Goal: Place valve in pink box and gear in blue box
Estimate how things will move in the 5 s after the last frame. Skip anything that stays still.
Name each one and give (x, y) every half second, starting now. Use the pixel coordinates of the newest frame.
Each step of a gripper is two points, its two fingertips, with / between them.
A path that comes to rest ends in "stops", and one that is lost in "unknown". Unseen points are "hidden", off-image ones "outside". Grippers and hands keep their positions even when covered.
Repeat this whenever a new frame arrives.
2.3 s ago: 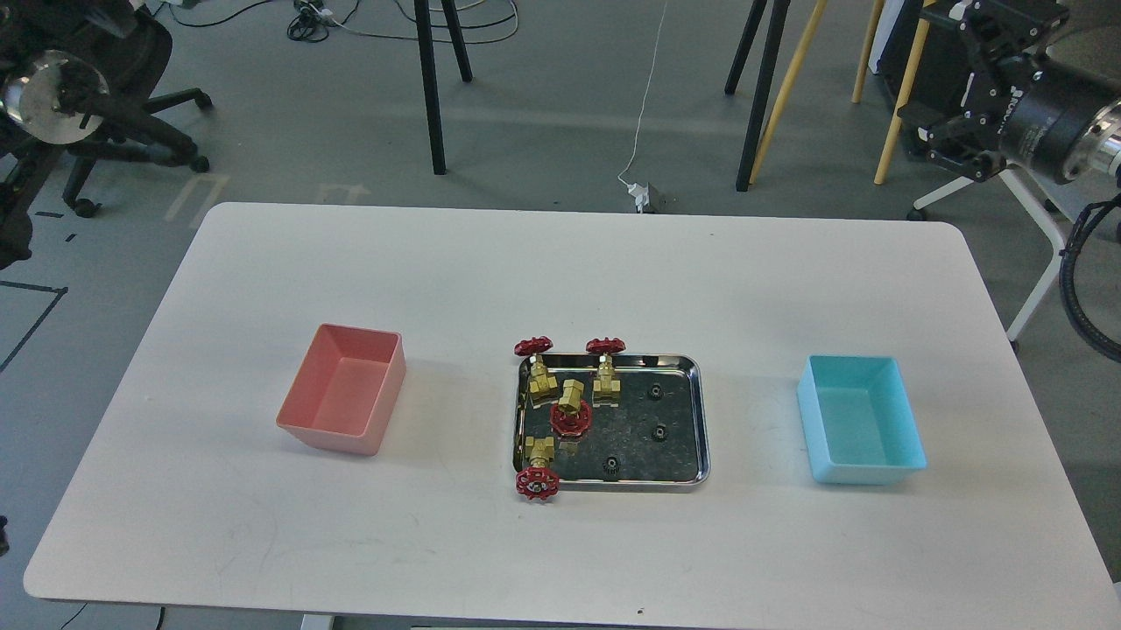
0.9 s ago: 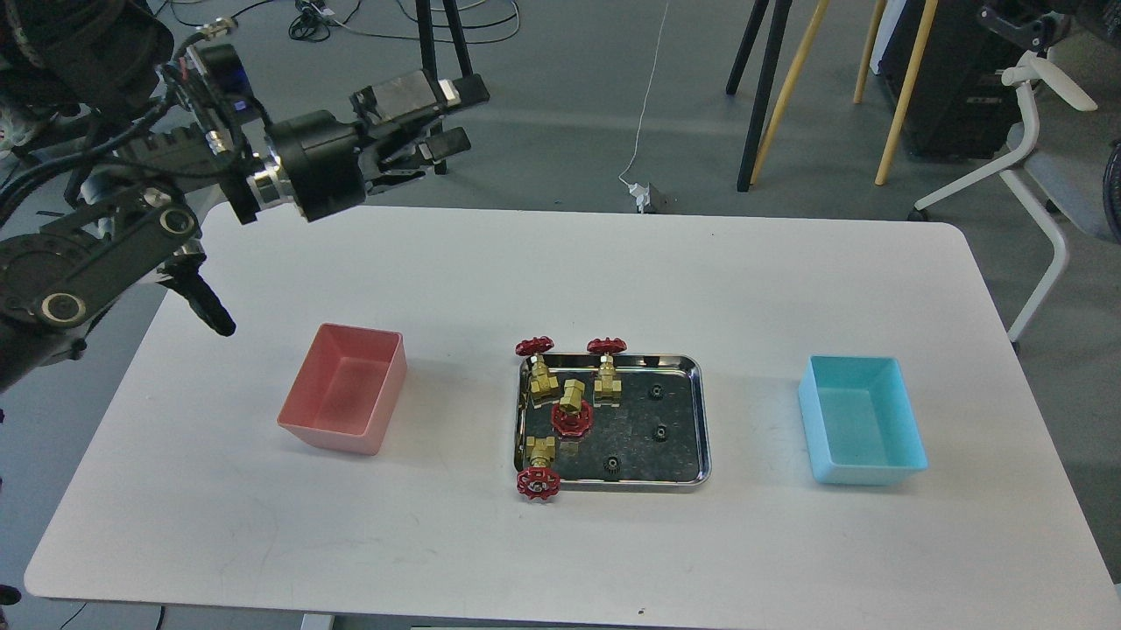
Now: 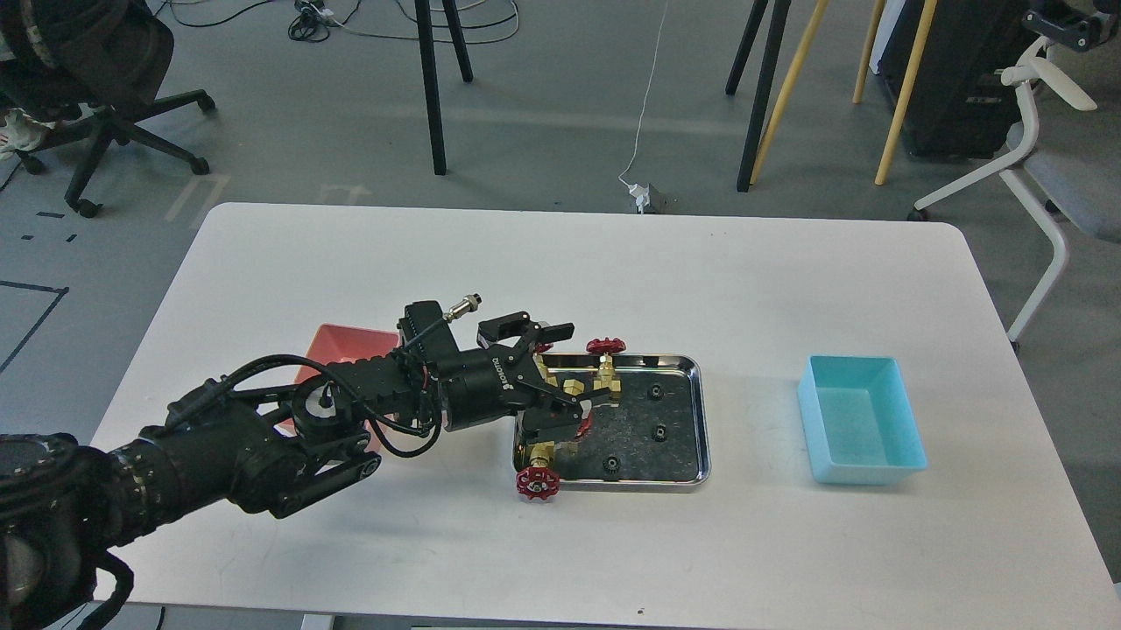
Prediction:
brass valve with red handwheel: (571, 409) (571, 409) (571, 409) (572, 409) (573, 409) (540, 381) (476, 341) (382, 354) (338, 360) (348, 380) (361, 413)
robot's left gripper: (595, 392)/(560, 335) (601, 416)/(565, 365) (591, 415)/(558, 372) (582, 405)/(564, 382) (575, 400)/(573, 397) (561, 368)/(558, 365) (457, 324)/(454, 322) (336, 328)/(333, 326) (336, 358)/(322, 350) (352, 362)/(314, 341) (315, 223)/(268, 221)

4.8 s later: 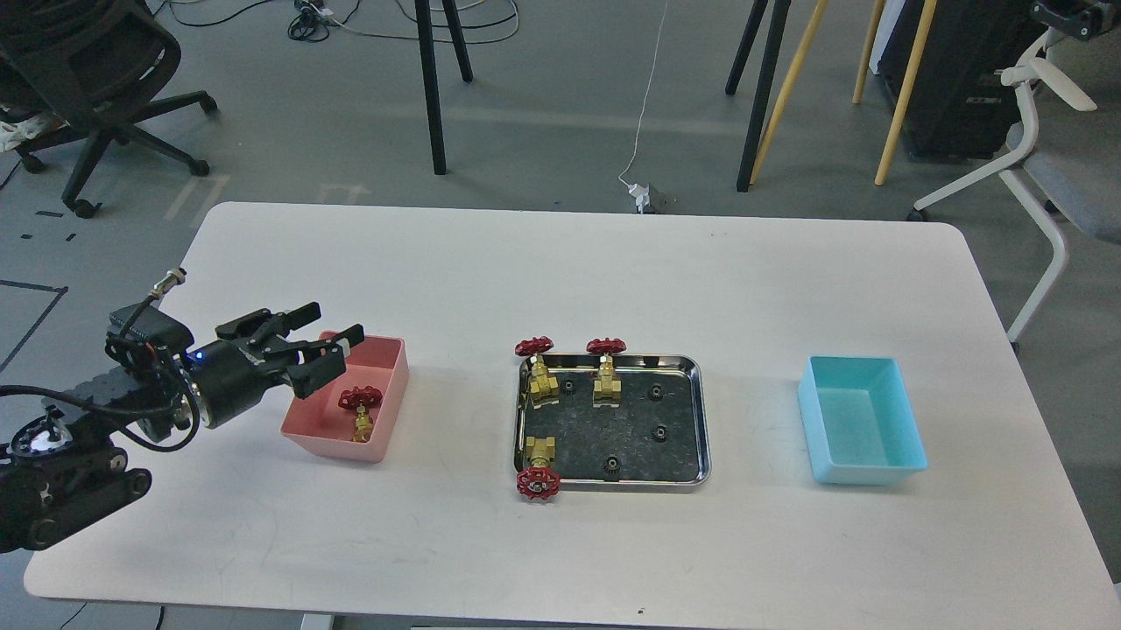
robot's left gripper: (349, 335)/(303, 314) outside/(200, 34) outside outside outside outside outside outside outside outside outside
robot's right gripper: outside outside/(906, 75) (718, 304)/(772, 310) (640, 418)/(688, 381) (633, 440)/(676, 399) (637, 455)/(670, 420) (638, 445)/(664, 417) (625, 446)/(645, 423) (630, 448)/(651, 423) (635, 441)/(656, 414) (637, 448)/(654, 426)

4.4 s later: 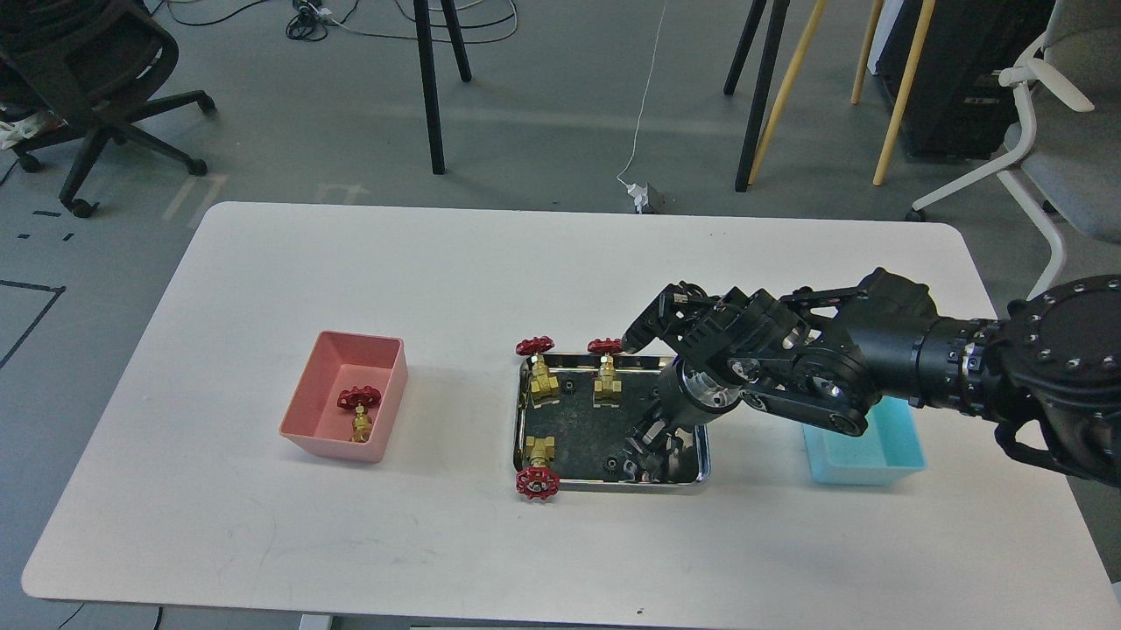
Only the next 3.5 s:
small black gear: hidden hidden hidden hidden (821, 362) (873, 402) (860, 432) (862, 441)
robot's right gripper: (632, 438)/(654, 412) (637, 448)/(654, 425) (642, 442)/(650, 431) (613, 376)/(619, 370) (793, 342)/(801, 338) (861, 399)/(888, 390) (821, 336)/(877, 326) outside/(851, 22)

